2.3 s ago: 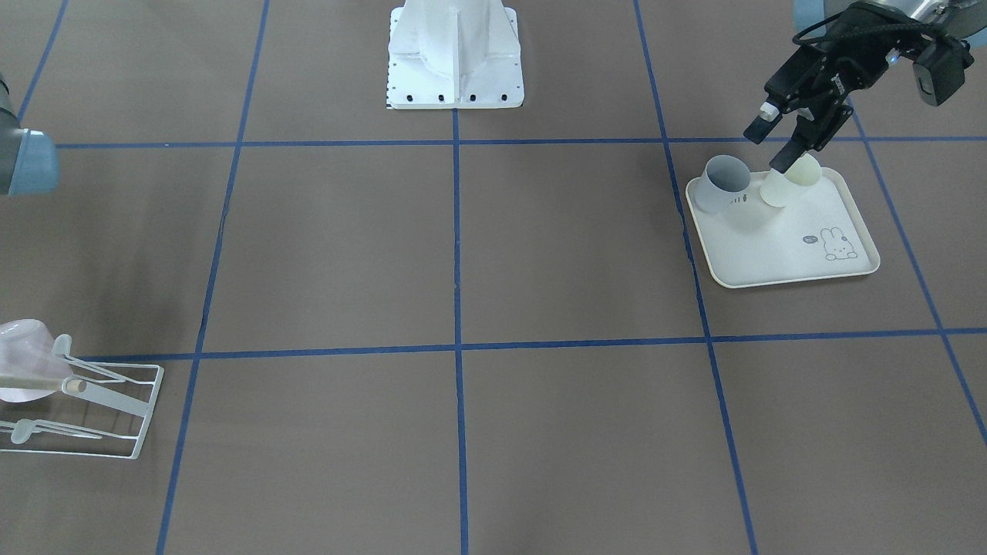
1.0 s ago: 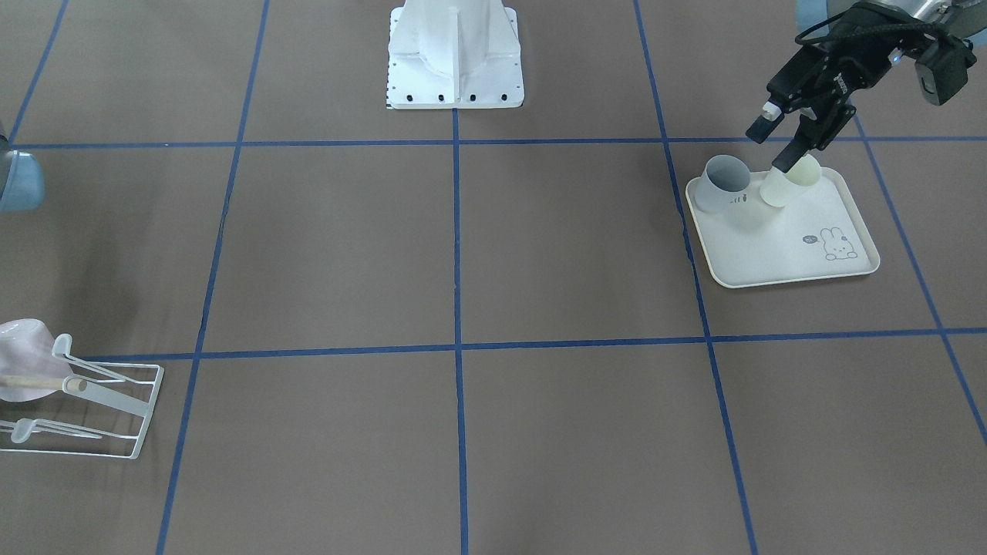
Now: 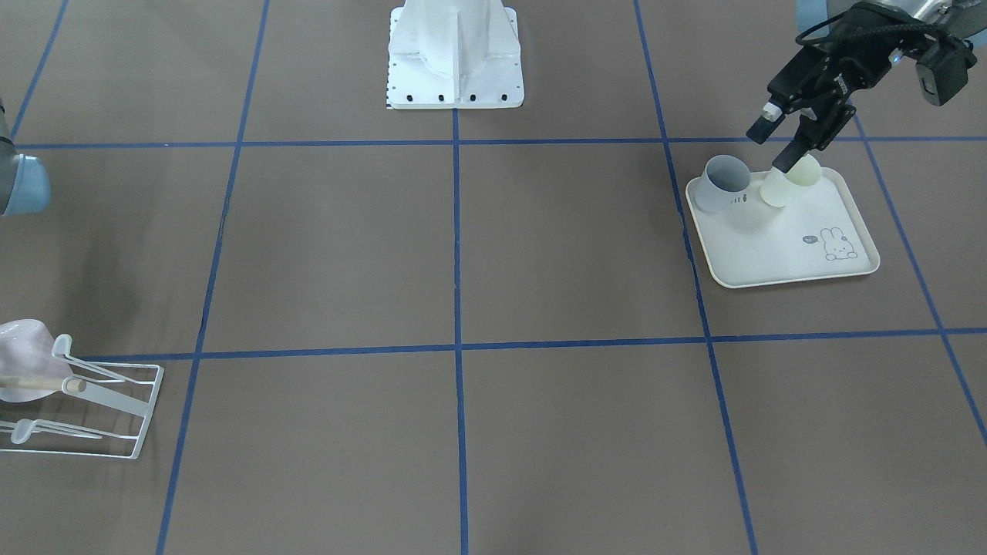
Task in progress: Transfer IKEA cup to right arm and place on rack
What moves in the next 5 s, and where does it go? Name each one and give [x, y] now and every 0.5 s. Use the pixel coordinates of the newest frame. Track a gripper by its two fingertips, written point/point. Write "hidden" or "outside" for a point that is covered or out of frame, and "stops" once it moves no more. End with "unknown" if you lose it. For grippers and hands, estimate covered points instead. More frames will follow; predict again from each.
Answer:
robot's left gripper: [777, 169]/[752, 141] [777, 168]/[752, 141] [777, 168]/[752, 141] [792, 164]/[766, 136] [896, 169]/[852, 147] [956, 169]/[896, 157] [929, 171]/[874, 161] [884, 171]/[833, 158] [857, 180]/[808, 165] [842, 192]/[800, 178] [825, 188]/[801, 180]
robot's right gripper: outside outside outside outside outside [41, 277]/outside [118, 265]/[54, 298] [128, 264]/[65, 297] stops

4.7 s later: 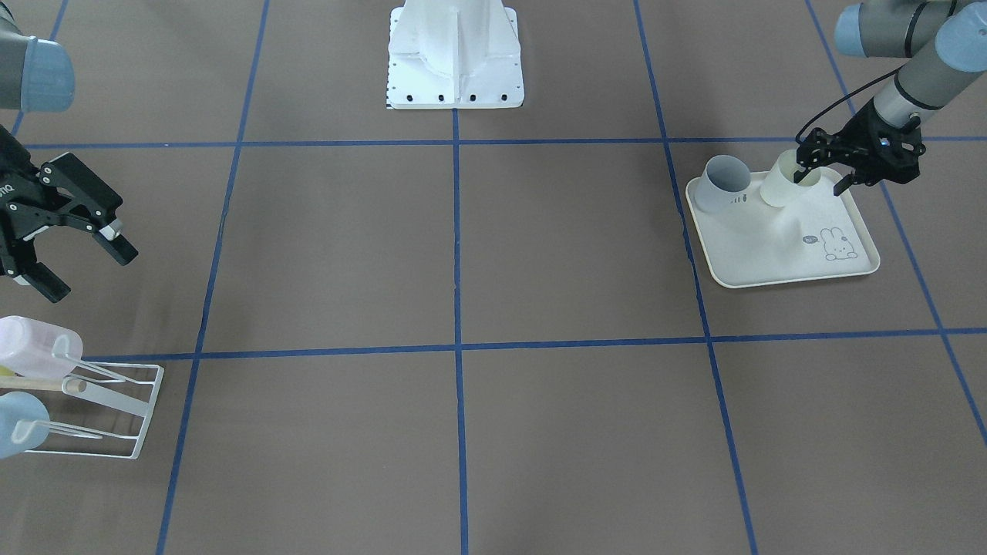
white cup: [790, 177] [790, 177] [790, 177] [810, 160] [821, 178] [824, 223] [827, 268] [763, 257] [670, 221] [638, 195] [632, 193]
robot's left gripper: [835, 191]/[798, 179] [821, 183]/[805, 178] [820, 178]/[809, 174] [826, 161]/[825, 161] [891, 158]/[890, 158] [938, 214]/[937, 214] [880, 257]/[879, 258] [764, 248]/[764, 248] [677, 207]/[677, 207] [637, 183]/[638, 183] [626, 181]/[626, 181]
robot's right gripper: [132, 261]/[68, 295] [132, 259]/[68, 294] [131, 258]/[67, 293] [132, 256]/[68, 291] [135, 251]/[71, 287] [157, 239]/[98, 275] [203, 236]/[148, 270] [249, 222]/[201, 255] [310, 201]/[268, 236] [376, 173]/[340, 215] [422, 146]/[389, 194]

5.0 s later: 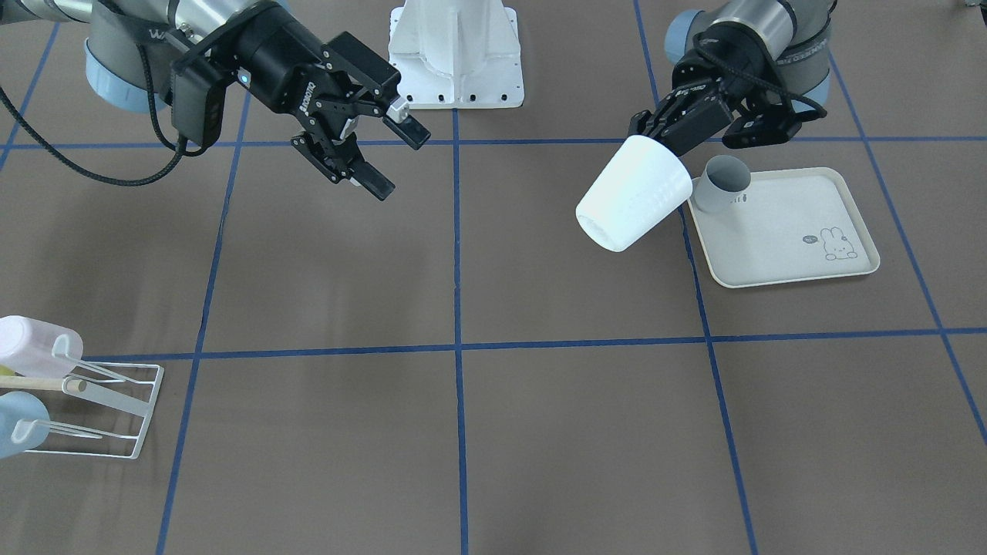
white cup: [632, 193] [614, 191] [595, 190] [568, 179] [550, 170] [532, 162] [526, 158] [522, 156] [514, 160] [505, 164] [453, 197]
robot's left gripper: [625, 181]/[626, 181] [599, 185]/[600, 185] [582, 177]/[583, 177] [557, 166]/[558, 166] [540, 157]/[541, 157] [526, 149]/[527, 149] [521, 147]/[522, 147] [517, 144]/[518, 144] [510, 142]/[519, 142] [502, 131]/[548, 130] [519, 138]/[559, 124]
robot's right gripper: [423, 146]/[390, 193] [461, 131]/[430, 183] [482, 154]/[459, 202] [516, 145]/[491, 195] [525, 146]/[499, 194] [526, 149]/[501, 197] [525, 152]/[500, 199] [526, 155]/[502, 200] [531, 163]/[512, 196] [526, 166]/[507, 200] [465, 200]/[449, 235]

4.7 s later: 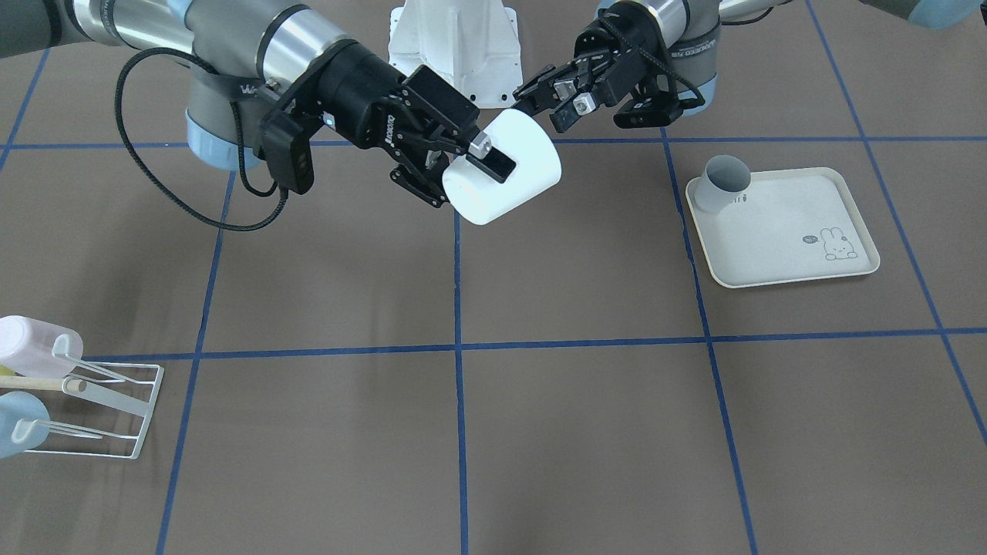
white cup: [501, 166] [412, 222] [292, 253] [167, 281] [41, 308] [40, 307] [40, 305] [41, 305] [44, 308] [41, 320] [40, 333]
robot's left gripper: [506, 128]/[553, 124] [545, 159]/[573, 137] [607, 170]/[613, 141] [656, 175]/[651, 149] [694, 170]/[684, 145] stops
robot's right gripper: [507, 176]/[490, 211] [420, 229]/[402, 263] [288, 298]/[263, 327] [130, 308]/[85, 331] [57, 319]/outside [68, 314]/[4, 320] [46, 318]/outside [67, 318]/[2, 317] [70, 320]/[4, 320] [68, 333]/[0, 333] [60, 346]/outside

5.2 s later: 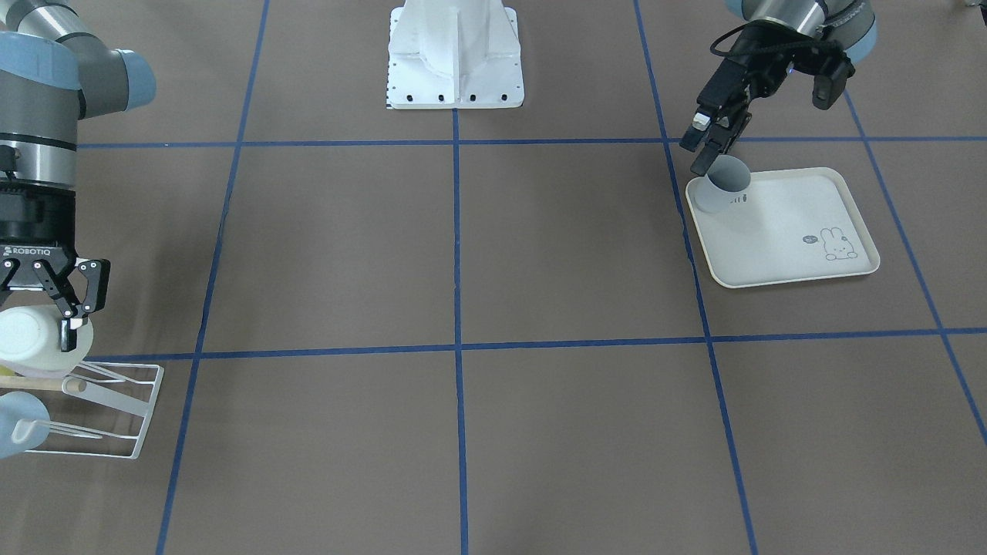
white cup: [40, 338] [49, 339] [62, 338] [60, 340] [59, 341] [64, 342] [73, 345] [82, 349] stops
robot's left gripper: [696, 173]/[686, 150] [697, 174]/[686, 150] [697, 174]/[686, 151] [696, 174]/[685, 151] [696, 174]/[686, 152] [696, 175]/[686, 152] [697, 175]/[686, 152] [704, 175]/[686, 156] [766, 170]/[732, 156] [807, 155]/[765, 145] [796, 166]/[749, 159]
robot's right gripper: [63, 351]/outside [76, 352]/[9, 353] [87, 352]/[22, 353] [85, 354]/[21, 355] [83, 356]/[19, 356] [88, 355]/[25, 356] [111, 345]/[28, 348] [116, 320]/[31, 329] [127, 271]/[45, 288] [156, 249]/[84, 271] [163, 245]/[93, 268]

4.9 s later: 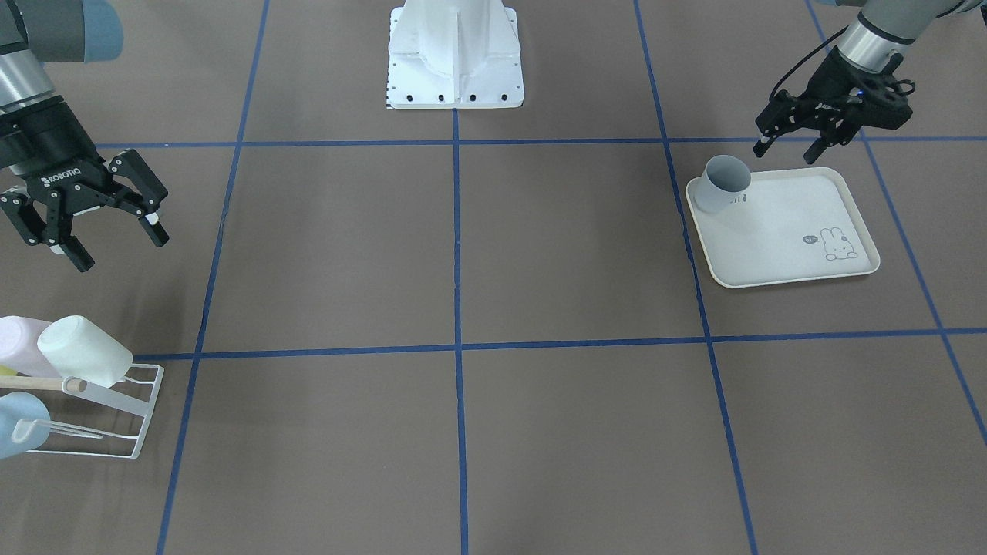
grey cup: [722, 183] [722, 183] [724, 181] [733, 172] [732, 188] [722, 223] [712, 258] [667, 249] [635, 221] [609, 191] [572, 161]
robot's left gripper: [805, 161]/[758, 154] [776, 176]/[729, 169] [763, 178]/[733, 174] [753, 173]/[752, 173] [783, 173]/[782, 173] [803, 222]/[802, 223] [753, 250]/[752, 251] [675, 231]/[675, 231] [638, 223]/[638, 223] [602, 186]/[603, 186] [564, 158]/[565, 158]
robot's right gripper: [163, 245]/[93, 268] [166, 244]/[97, 267] [168, 244]/[99, 267] [170, 243]/[101, 266] [183, 239]/[115, 264] [246, 232]/[187, 258] [355, 217]/[306, 244] [393, 196]/[361, 232] [399, 177]/[377, 219] [424, 157]/[405, 202] [446, 139]/[429, 186]

